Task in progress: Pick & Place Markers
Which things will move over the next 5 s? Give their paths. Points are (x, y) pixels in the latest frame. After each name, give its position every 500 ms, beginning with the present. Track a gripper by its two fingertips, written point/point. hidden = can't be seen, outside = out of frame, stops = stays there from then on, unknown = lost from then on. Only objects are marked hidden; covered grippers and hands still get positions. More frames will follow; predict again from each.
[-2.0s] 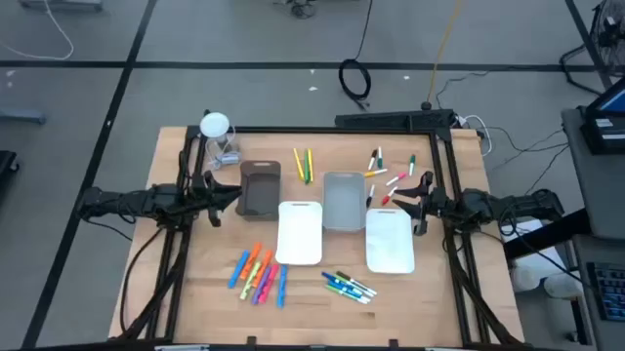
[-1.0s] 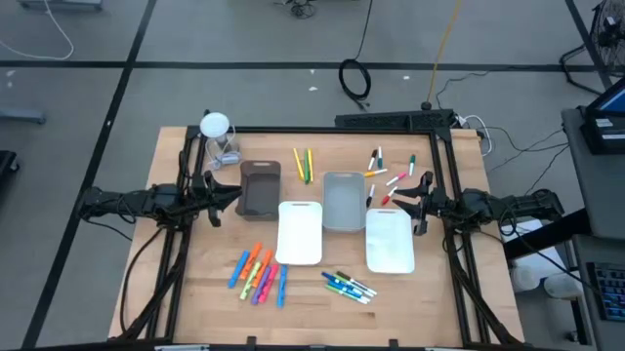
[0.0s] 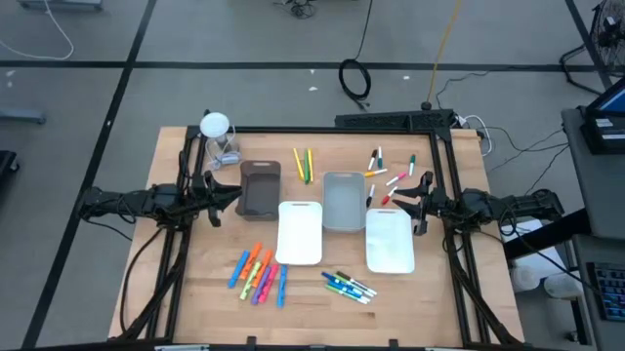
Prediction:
robot's right gripper: (392, 201)/(394, 194) (392, 201)/(394, 194) (392, 201)/(394, 194) (392, 201)/(394, 194) (392, 201)/(394, 194) (396, 197)/(396, 191) (398, 192)/(399, 186) (408, 155)/(420, 151) (406, 162)/(419, 160) (402, 163)/(415, 161) (404, 166)/(416, 165)

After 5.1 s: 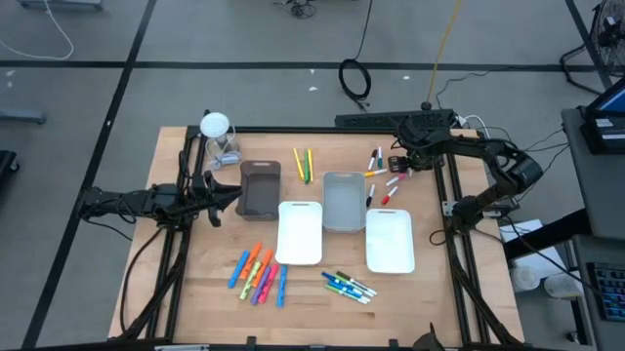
white marker with green cap: (411, 165) (408, 159) (406, 154) (388, 183) (388, 223) (393, 233) (391, 236) stops
robot's right gripper: (404, 166)/(415, 165) (409, 166)/(410, 166) (406, 155)/(406, 155) (382, 185)/(382, 185) (397, 230)/(397, 230) (395, 238)/(397, 237) (392, 236)/(395, 234) (382, 235)/(383, 231) (371, 205)/(372, 200) (386, 158)/(391, 154) (373, 183)/(377, 174)

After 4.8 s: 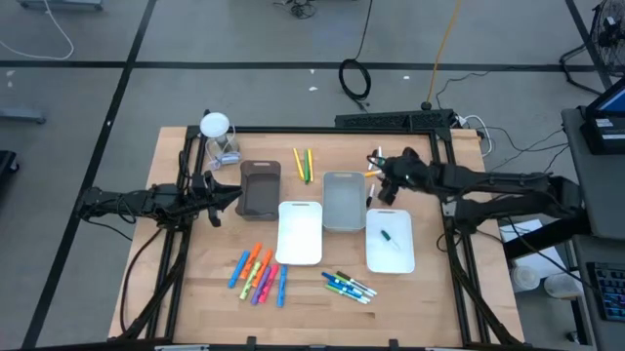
white marker with green cap: (391, 240) (391, 241) (391, 243) (391, 241) (391, 230) (389, 224) stops
robot's right gripper: (376, 175)/(381, 166) (369, 194)/(370, 186) (368, 206)/(368, 200) (369, 201)/(370, 195) (372, 188)/(372, 182) (370, 193)/(371, 187) (367, 196)/(368, 190) (370, 176)/(370, 169) (370, 191)/(368, 185) (371, 191)/(369, 185) (374, 194)/(372, 189)

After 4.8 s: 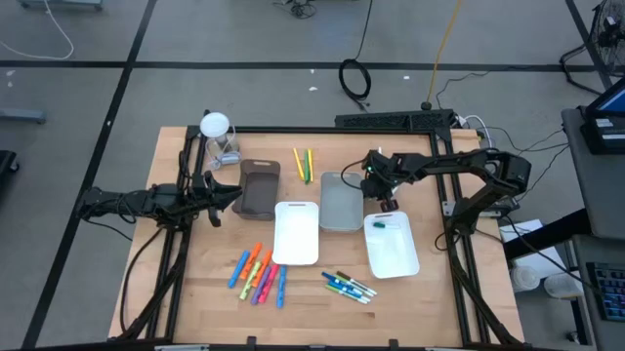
white marker with black cap: hidden hidden hidden hidden (378, 202) (389, 228) (394, 248) (389, 259) (385, 270) stops
robot's right gripper: (372, 194)/(370, 188) (375, 193)/(374, 190) (375, 187)/(375, 186) (375, 175)/(375, 175) (377, 212)/(377, 211) (396, 244)/(396, 243) (393, 248)/(394, 244) (391, 247)/(392, 241) (377, 224)/(377, 218) (389, 186)/(391, 179) (389, 192)/(390, 185)

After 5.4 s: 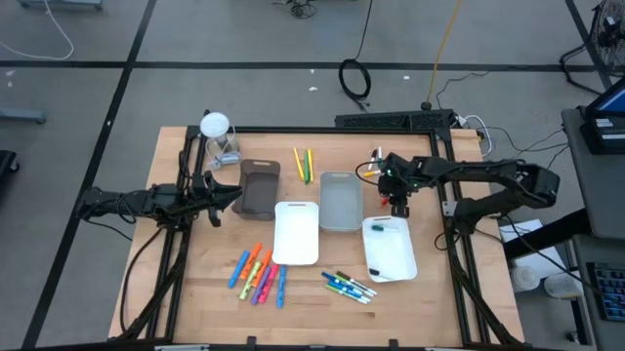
white marker with green cap: (385, 229) (384, 239) (382, 246) (380, 249) (380, 249) (380, 249) (380, 249) (380, 249) (380, 247) (380, 245) hidden
white marker with black cap: (381, 275) (394, 258) (402, 248) (402, 248) (402, 248) (402, 248) (402, 248) hidden hidden hidden hidden
white marker with red cap: (390, 196) hidden hidden hidden hidden (382, 189) (388, 232) (395, 250) hidden hidden hidden
white plastic tray: (389, 248) (400, 254) (407, 258) (407, 258) (407, 258) (407, 258) (407, 258) (407, 258) (408, 258) (407, 255) (401, 251)
robot's right gripper: (386, 198)/(386, 191) (390, 195)/(390, 188) (389, 195)/(390, 188) (391, 193)/(391, 192) (387, 181)/(387, 180) (381, 183)/(381, 182) (391, 245)/(391, 244) (399, 260)/(399, 258) (393, 255)/(393, 244) (381, 245)/(380, 244) (370, 233)/(370, 233)

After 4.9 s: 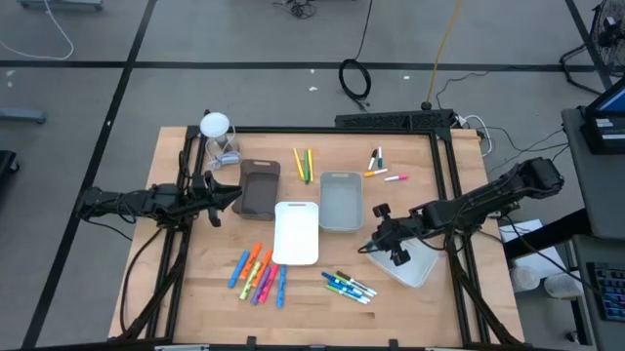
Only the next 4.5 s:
white marker with green cap: hidden (371, 232) (371, 232) (385, 228) (387, 229) (384, 230) stops
white marker with black cap: hidden hidden (397, 239) (394, 247) (392, 249) stops
white plastic tray: (402, 252) (396, 247) (396, 247) (389, 243) (382, 241) (379, 242) (374, 245) stops
robot's right gripper: (371, 238)/(371, 238) (376, 223)/(376, 223) (427, 239)/(427, 239) (422, 254)/(422, 254) (417, 233)/(417, 233) (404, 221)/(404, 221) (409, 206)/(409, 206) (400, 142)/(400, 142) (395, 153)/(398, 148) (390, 174)/(393, 164)

